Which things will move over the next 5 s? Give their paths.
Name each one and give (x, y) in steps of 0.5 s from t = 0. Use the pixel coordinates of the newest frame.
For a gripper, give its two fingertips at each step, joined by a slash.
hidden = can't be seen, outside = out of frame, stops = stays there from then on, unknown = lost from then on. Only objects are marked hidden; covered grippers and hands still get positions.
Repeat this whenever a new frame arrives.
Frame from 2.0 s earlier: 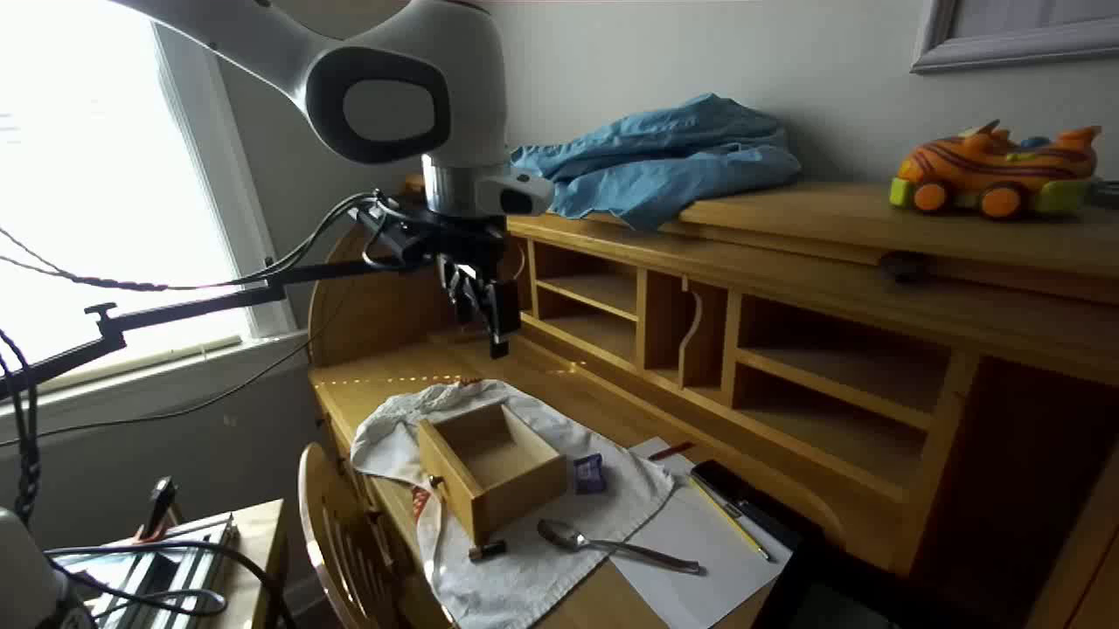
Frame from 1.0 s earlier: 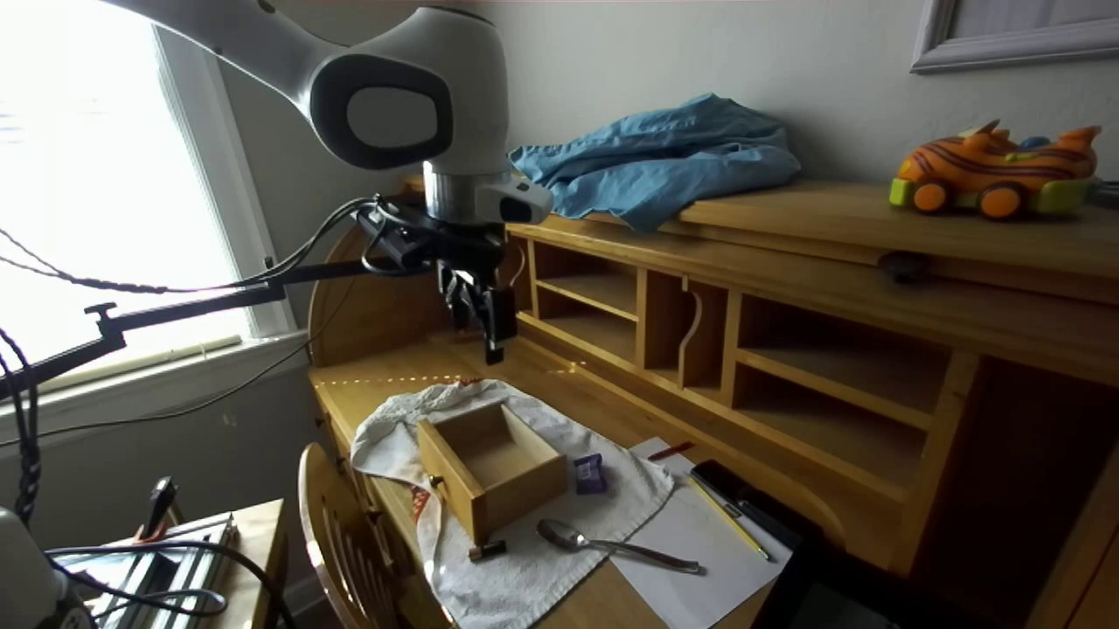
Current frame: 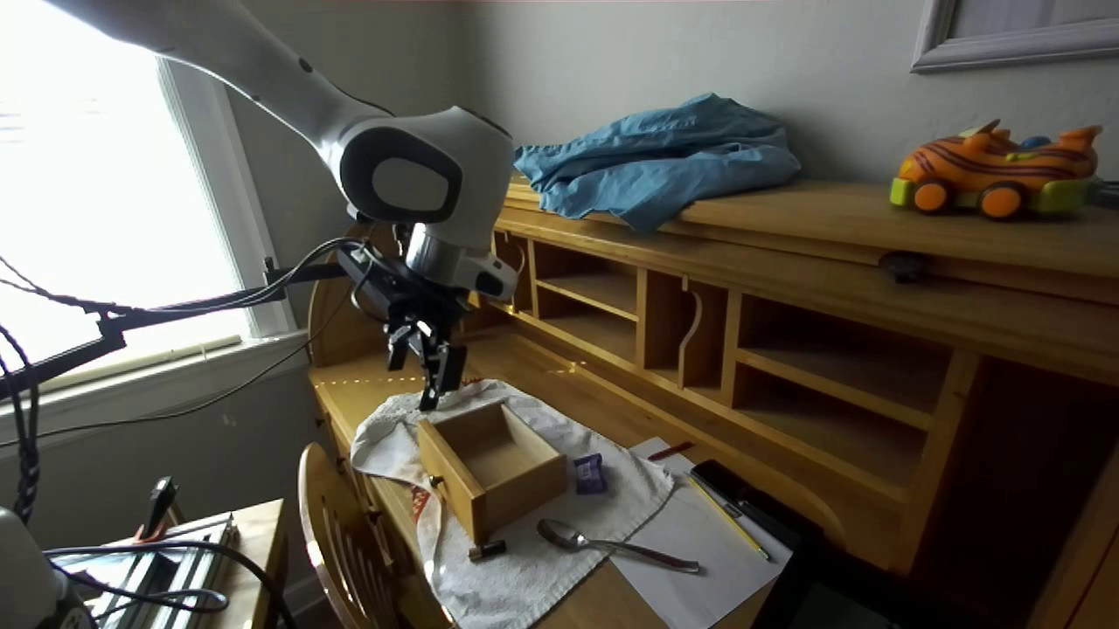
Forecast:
gripper: (427, 408)/(397, 372) (437, 415)/(405, 384) (446, 413)/(413, 383) (427, 435)/(401, 403) (419, 450)/(394, 420) (431, 454)/(404, 429) (443, 442)/(415, 419) (445, 441)/(418, 417) (473, 428)/(445, 405) (488, 416)/(458, 395) (487, 423)/(457, 402)

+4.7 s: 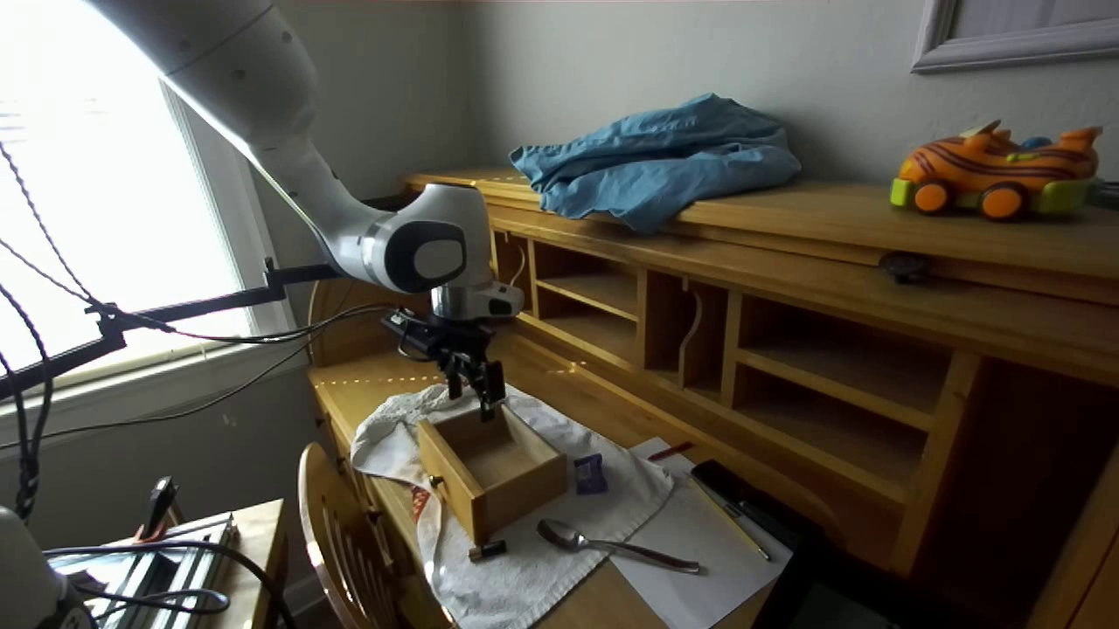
small wooden drawer: (490, 467) (490, 467) (490, 467) (490, 467) (491, 466) (497, 462) (498, 460) (504, 454) (520, 441) (531, 441) (538, 446)
black and copper battery: (488, 550) (488, 550) (488, 550) (488, 550) (492, 549) (506, 543) stops
gripper: (487, 419)/(458, 398) (487, 424)/(458, 403) (486, 426)/(456, 405) (484, 425)/(455, 406) (476, 427)/(464, 418) (471, 424)/(468, 422) (470, 422)/(466, 419) (473, 412)/(469, 409) (492, 399)/(489, 396) (504, 394)/(501, 392) (510, 405)/(506, 403)

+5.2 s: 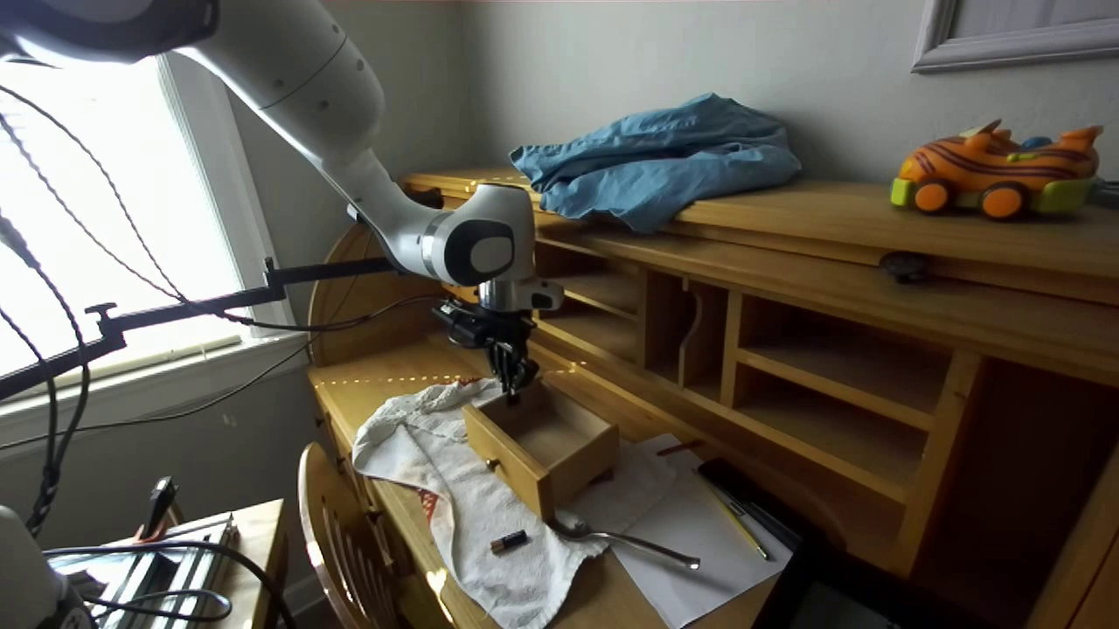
metal spoon: (615, 540) (610, 555) (596, 557) stops
gripper: (513, 404)/(510, 402) (519, 395)/(516, 393) (522, 388)/(518, 385) (516, 388)/(513, 385) (504, 399)/(501, 396) (506, 402)/(491, 388) (474, 398)/(455, 374) (446, 413)/(428, 389) (447, 434)/(427, 412) (454, 447)/(434, 426) (453, 462)/(435, 440)

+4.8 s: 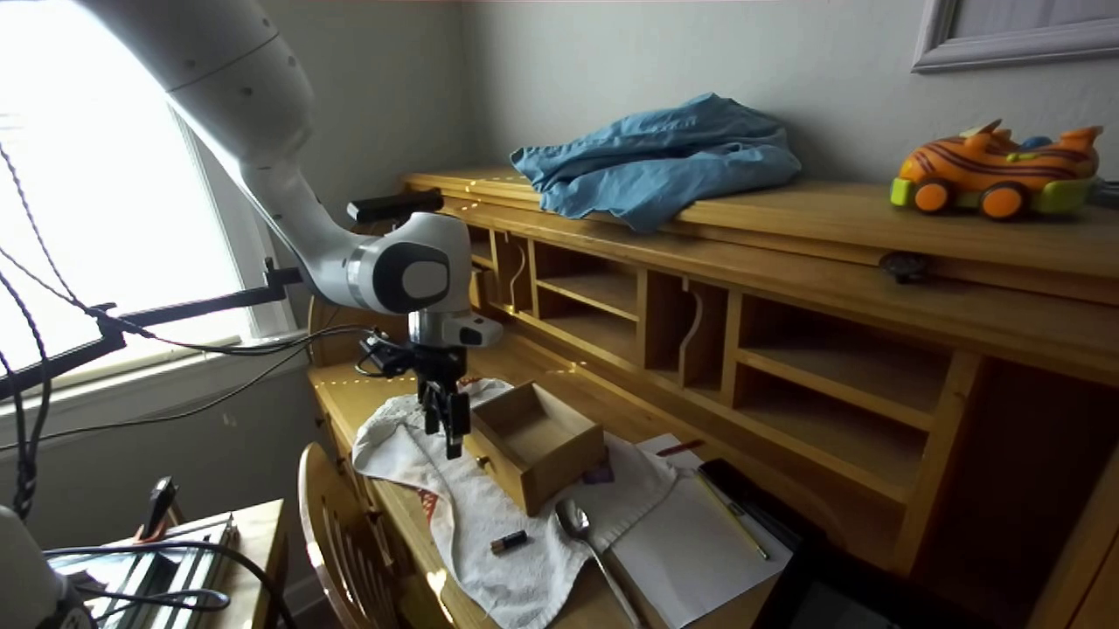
gripper: (454, 455)/(434, 433) (458, 472)/(441, 449) (467, 477)/(450, 454) (478, 476)/(459, 455) (488, 468)/(467, 449) (490, 472)/(468, 452) (497, 472)/(475, 453) (499, 468)/(478, 448) (498, 467)/(479, 449) (493, 464)/(486, 456) (493, 462)/(487, 457)

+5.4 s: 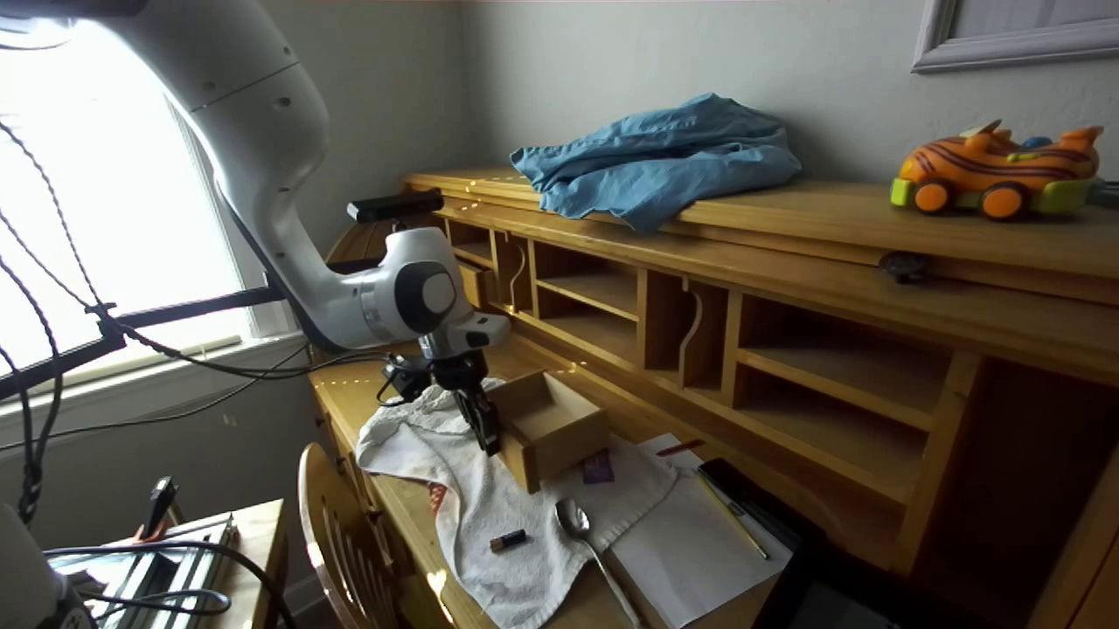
small wooden drawer: (537, 430) (534, 422) (535, 432) (533, 448) (533, 466) (532, 471) (543, 489) (560, 515) (577, 525) (582, 532) (585, 539)
gripper: (493, 452)/(488, 446) (490, 442)/(485, 437) (486, 449)/(481, 443) (478, 465)/(475, 458) (467, 484)/(465, 477) (465, 484)/(463, 477) (470, 503)/(469, 495) (483, 526)/(483, 515) (495, 536)/(495, 525) (493, 561)/(493, 548) (492, 562)/(492, 550)

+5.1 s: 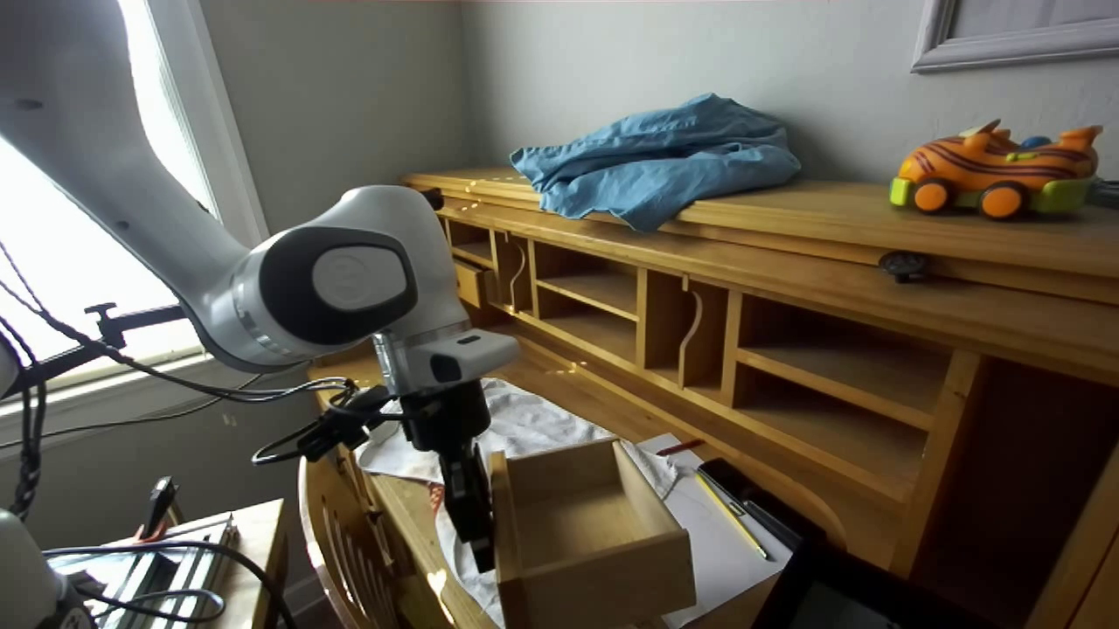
small wooden drawer: (586, 540) (611, 537) (634, 533) (654, 529) (668, 524) (672, 529) (690, 531) (722, 523) (749, 513) (773, 502) (785, 487)
gripper: (492, 564)/(492, 551) (515, 568)/(514, 554) (536, 578)/(532, 562) (555, 585)/(548, 568) (584, 571)/(574, 555) (578, 577)/(568, 561) (597, 597)/(586, 580) (631, 589)/(617, 572) (656, 579)/(639, 563) (685, 570)/(666, 555) (703, 555)/(683, 541)

